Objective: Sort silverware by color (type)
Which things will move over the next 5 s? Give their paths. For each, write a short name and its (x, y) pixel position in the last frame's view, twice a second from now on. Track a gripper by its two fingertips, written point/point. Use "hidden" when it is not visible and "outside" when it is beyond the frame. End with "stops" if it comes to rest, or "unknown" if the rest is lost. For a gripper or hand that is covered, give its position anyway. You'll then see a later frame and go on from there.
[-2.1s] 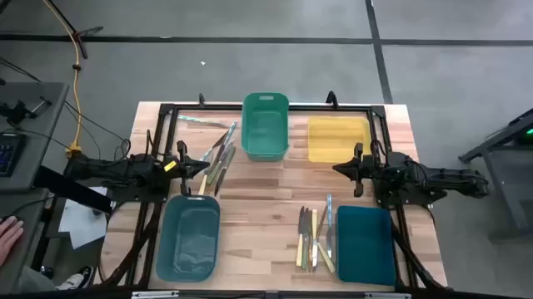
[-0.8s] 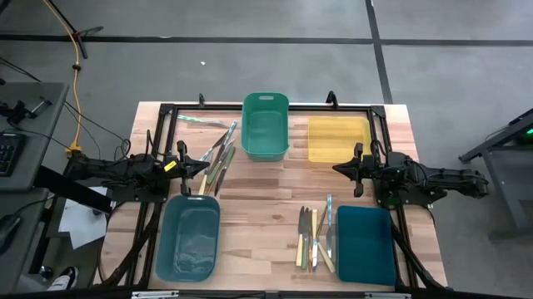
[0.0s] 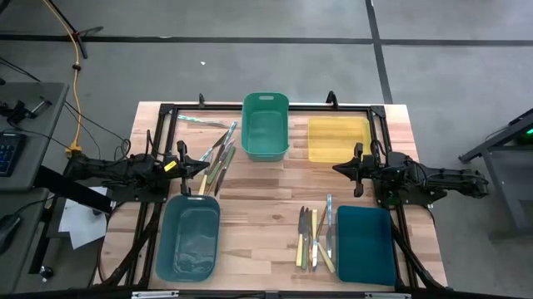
robot's right gripper: (332, 168)/(332, 168) (332, 168)/(332, 168) (332, 168)/(332, 168) (332, 168)/(332, 168) (333, 168)/(333, 168) (332, 168)/(332, 168) (333, 167)/(333, 167) (355, 153)/(355, 153) (311, 168)/(311, 168) (296, 180)/(296, 180) (311, 201)/(314, 196)

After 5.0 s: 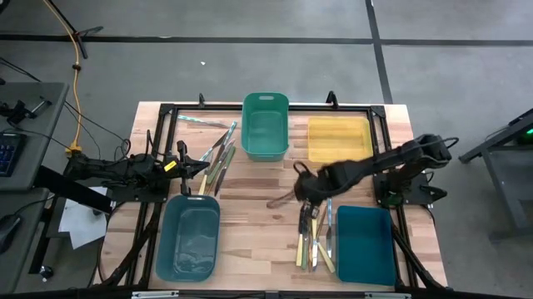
robot's right gripper: (311, 201)/(314, 196) (311, 221)/(319, 216) (311, 216)/(319, 210) (311, 220)/(320, 215) (311, 217)/(320, 212) (313, 217)/(319, 214) (316, 216)/(322, 212) (315, 222)/(325, 215) (314, 220)/(325, 215) (311, 216)/(320, 212) (309, 215)/(317, 211)

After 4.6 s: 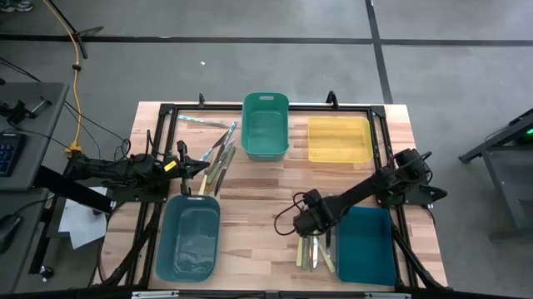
cream-handled knife: (315, 239) (315, 239) (317, 238) (321, 236) (322, 233) (322, 231) stops
robot's right gripper: (310, 215)/(318, 211) (310, 215)/(318, 211) (310, 214)/(316, 211) (310, 214)/(316, 211) (312, 209)/(312, 209) (309, 205)/(309, 205) (301, 208)/(308, 203) (304, 207)/(312, 202) (304, 206)/(310, 202) stops

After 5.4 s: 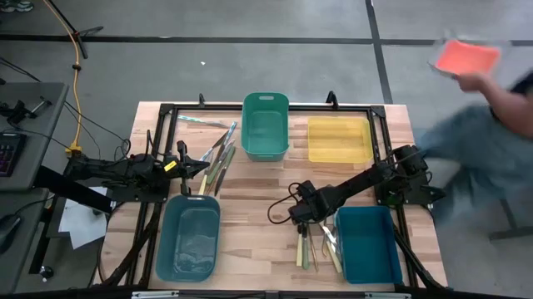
cream-handled knife: (323, 228) (320, 225) (301, 212) (280, 185) (298, 178) (291, 173) (288, 167) (287, 166) (285, 168) (278, 156) (267, 137)
robot's left gripper: (210, 164)/(210, 164) (210, 164)/(210, 164) (210, 164)/(210, 164) (210, 164)/(210, 164) (210, 164)/(210, 164) (208, 162)/(208, 162) (208, 163)/(208, 163) (231, 169)/(231, 170) (228, 164)/(228, 164) stops
robot's right gripper: (305, 202)/(308, 201) (303, 201)/(306, 199) (278, 192)/(280, 189) (263, 159)/(265, 156) (283, 157)/(285, 153) (284, 160)/(285, 156) (284, 152)/(285, 149) (282, 154)/(283, 150) (280, 156)/(281, 152) (279, 150)/(280, 146) (256, 98)/(259, 95)

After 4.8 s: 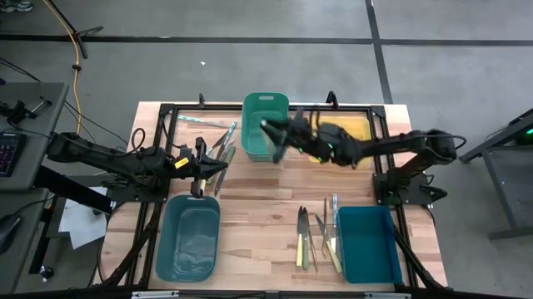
robot's left gripper: (228, 165)/(228, 165) (228, 166)/(228, 166) (224, 164)/(224, 164) (224, 164)/(224, 164) (224, 163)/(224, 163) (225, 165)/(225, 165) (225, 161)/(225, 161) (225, 160)/(225, 161) (228, 160)/(228, 160) (225, 143)/(225, 143) (226, 146)/(226, 146)
robot's right gripper: (260, 119)/(263, 115) (253, 98)/(256, 97) (255, 109)/(258, 107) (258, 119)/(262, 117) (257, 121)/(262, 118) (274, 124)/(279, 118) (278, 159)/(282, 151) (279, 165)/(282, 156) (279, 165)/(282, 156) (282, 165)/(285, 155) (281, 169)/(284, 160)

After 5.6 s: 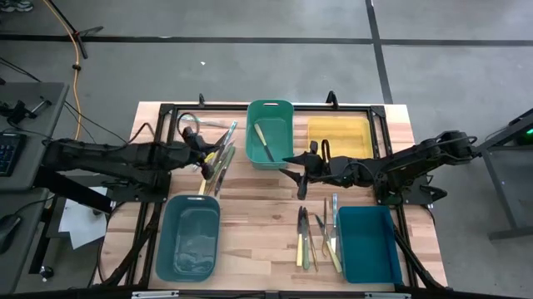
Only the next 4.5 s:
robot's left gripper: (218, 146)/(219, 147) (213, 164)/(218, 168) (205, 175)/(211, 178) (202, 174)/(207, 178) (200, 167)/(206, 170) (198, 175)/(204, 178) (198, 176)/(204, 179) (199, 176)/(204, 180) (202, 177)/(204, 178) (202, 173)/(203, 174)
robot's right gripper: (280, 168)/(282, 159) (289, 163)/(292, 155) (291, 160)/(295, 152) stops

